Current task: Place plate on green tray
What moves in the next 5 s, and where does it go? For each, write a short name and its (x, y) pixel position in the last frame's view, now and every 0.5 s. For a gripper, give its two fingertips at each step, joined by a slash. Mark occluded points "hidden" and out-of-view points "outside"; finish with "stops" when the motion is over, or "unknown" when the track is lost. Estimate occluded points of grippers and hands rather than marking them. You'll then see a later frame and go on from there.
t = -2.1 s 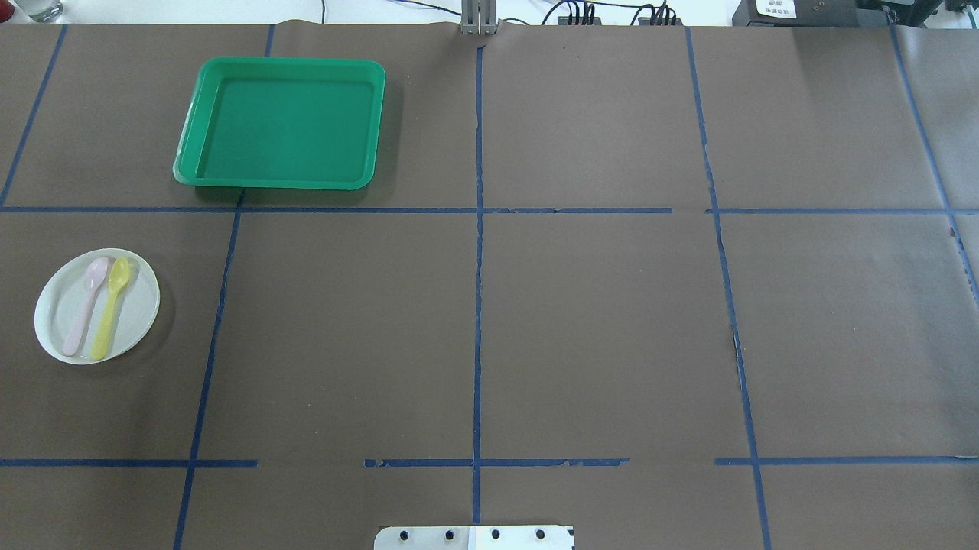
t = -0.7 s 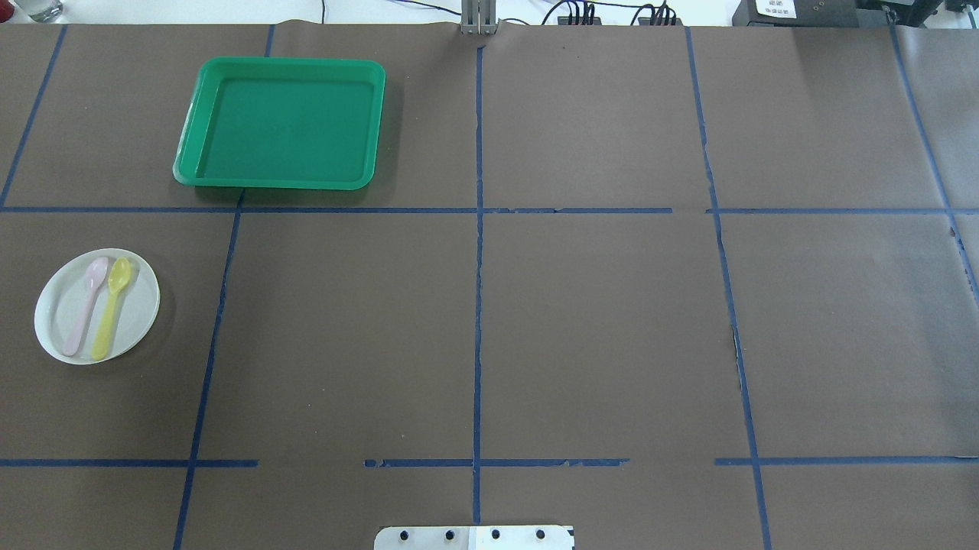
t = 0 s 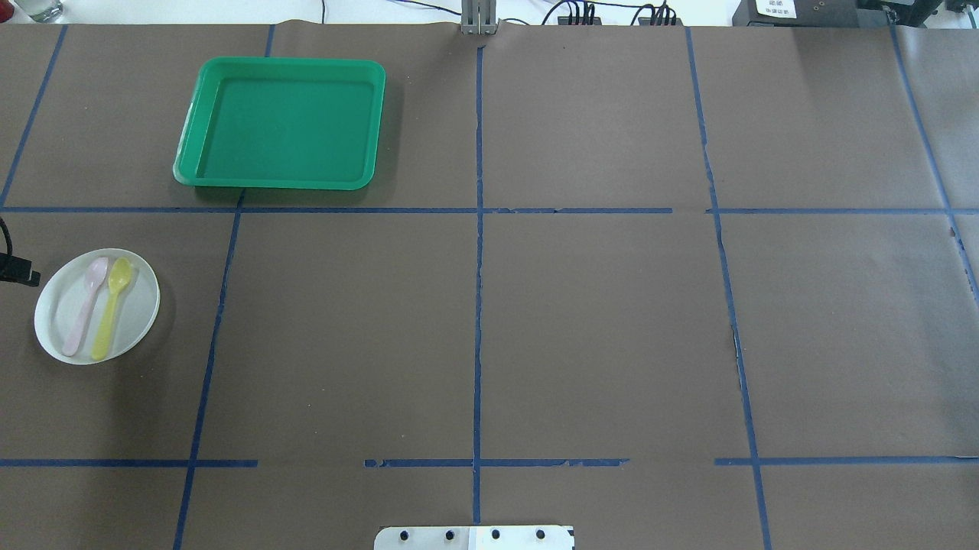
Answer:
white plate: (96, 306) (96, 306) (96, 306) (98, 308) (102, 317) (85, 308) (106, 257) (189, 176) (265, 119) (278, 115) (285, 122)
pink spoon: (86, 302) (86, 302) (86, 302) (88, 305) (93, 313) (78, 305) (97, 254) (178, 177) (252, 122) (265, 118) (274, 127)
yellow spoon: (112, 306) (112, 306) (112, 306) (114, 308) (119, 315) (104, 306) (125, 254) (205, 172) (277, 113) (288, 109) (298, 118)
black robot gripper: (40, 280)/(35, 283) (62, 293)/(54, 295) (68, 297)/(59, 300) (62, 302)/(57, 305) (56, 311)/(53, 313) (37, 300)/(34, 303) (57, 254)/(54, 258) (140, 185)/(137, 187) (219, 137)/(216, 139) (235, 137)/(231, 140) (236, 140)/(232, 145)

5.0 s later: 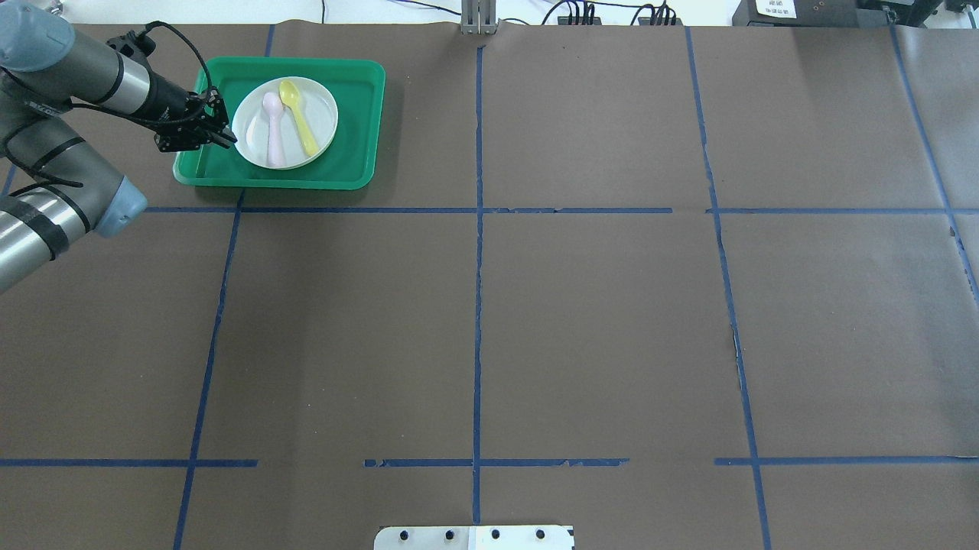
black robot gripper: (237, 141)/(234, 145) (224, 127)/(203, 139) (212, 114)/(172, 132) (202, 104)/(148, 127) outside outside outside outside outside outside outside

